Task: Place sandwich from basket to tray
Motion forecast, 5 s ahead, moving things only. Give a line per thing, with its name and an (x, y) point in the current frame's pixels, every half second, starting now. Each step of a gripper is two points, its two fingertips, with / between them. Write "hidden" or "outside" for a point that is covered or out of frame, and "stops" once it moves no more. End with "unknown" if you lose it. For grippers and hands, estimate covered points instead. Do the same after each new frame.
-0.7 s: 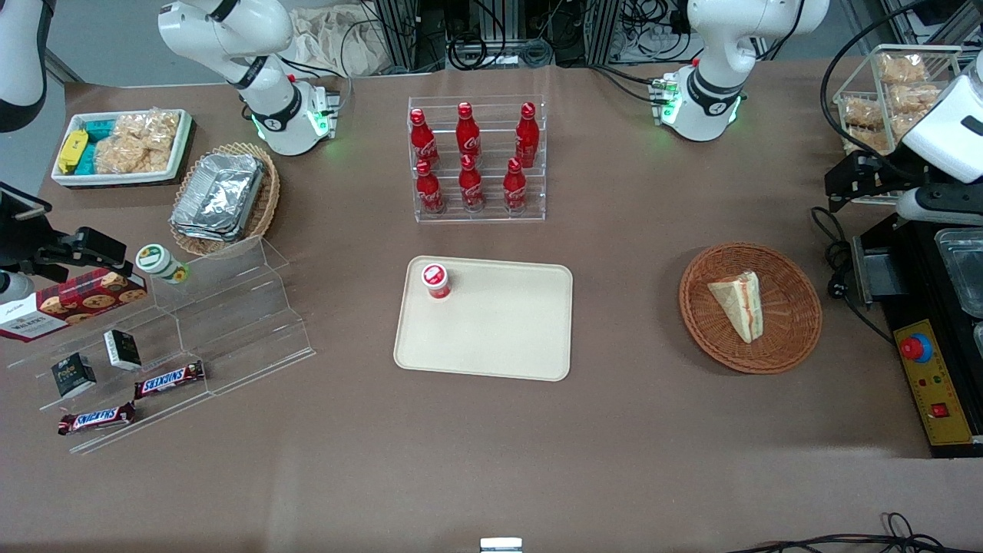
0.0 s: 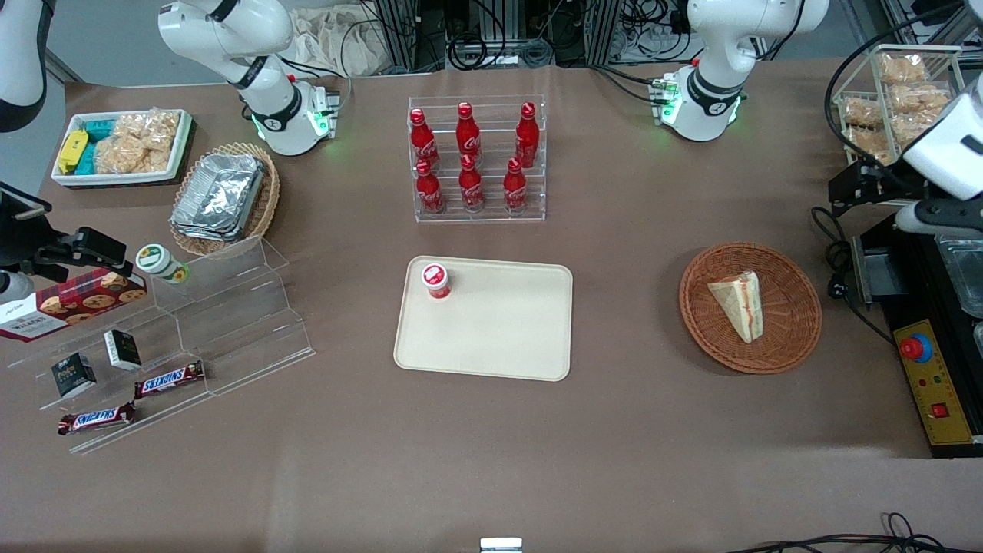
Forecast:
wrapped triangular sandwich: (739, 303) (739, 303) (739, 303) (739, 303) (747, 302) (762, 300) (777, 292) (747, 260) (654, 242) (574, 227) hidden
gripper: (831, 219)/(903, 225) (778, 279)/(831, 272) (751, 306)/(793, 293) (739, 315)/(777, 301) (737, 314)/(763, 304) (750, 316)/(757, 313) (784, 301)/(791, 299) (767, 245)/(775, 245) (674, 196)/(683, 198) (556, 222)/(564, 223) (520, 282)/(527, 282)

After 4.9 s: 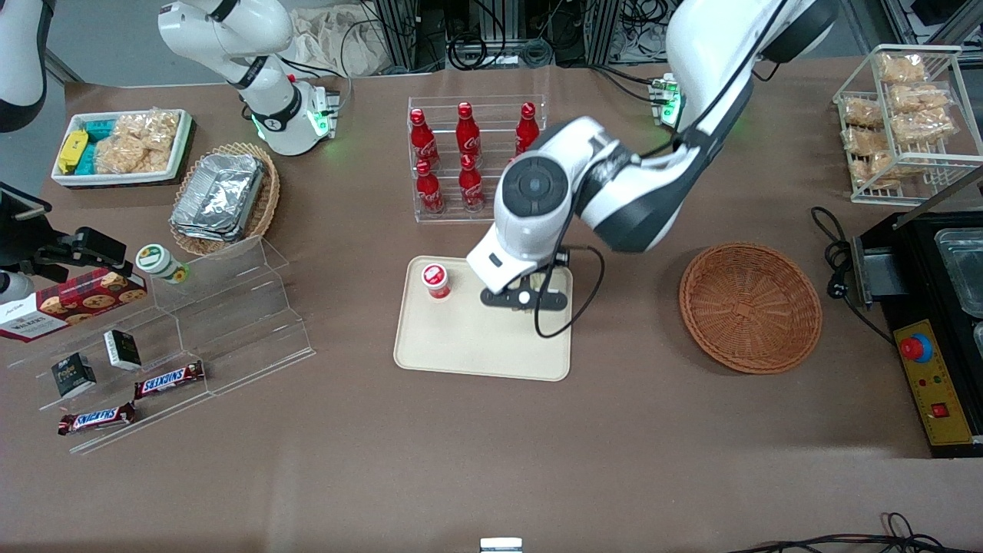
gripper: (522, 275)/(528, 275) (527, 314)/(533, 314) (532, 325)/(539, 325) (522, 334)/(557, 337) (552, 334)/(602, 333) (675, 293)/(736, 289) (756, 269)/(820, 265) (811, 258)/(876, 261) (869, 256)/(937, 259) (851, 237)/(925, 242) (840, 241)/(913, 246)

